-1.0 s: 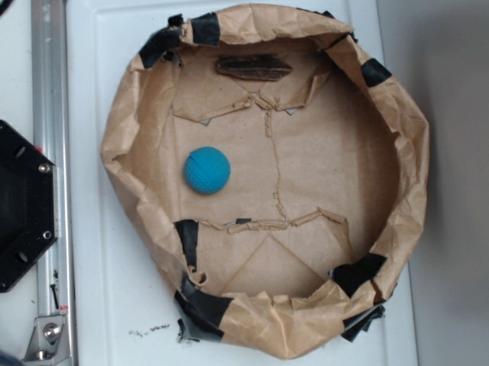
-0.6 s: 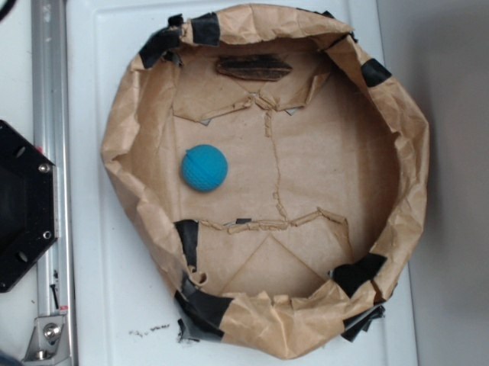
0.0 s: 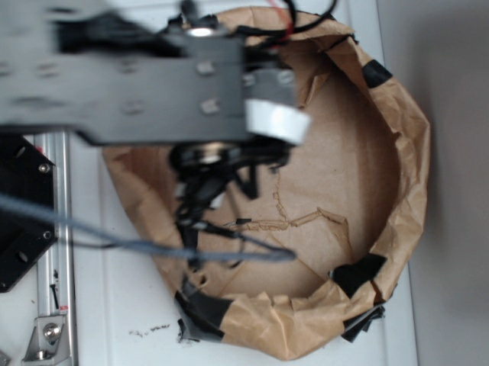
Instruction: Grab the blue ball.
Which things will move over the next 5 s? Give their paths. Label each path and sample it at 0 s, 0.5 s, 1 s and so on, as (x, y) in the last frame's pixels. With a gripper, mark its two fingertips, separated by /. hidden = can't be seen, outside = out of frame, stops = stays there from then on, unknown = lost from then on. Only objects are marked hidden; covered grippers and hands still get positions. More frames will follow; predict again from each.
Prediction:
blue ball: hidden (200, 169) (195, 169) (199, 167) (204, 164) (194, 156) (191, 153) (191, 152) (191, 149) (222, 144) (248, 141)
black robot gripper: (197, 221)/(208, 88) (207, 205)/(215, 104) (193, 207)/(200, 111) (201, 201)/(211, 111) (210, 194)/(222, 111) (182, 193)/(196, 109) (163, 194)/(179, 112) (164, 189)/(179, 118) (172, 174)/(188, 124) (201, 170)/(216, 119) (225, 168)/(241, 115)

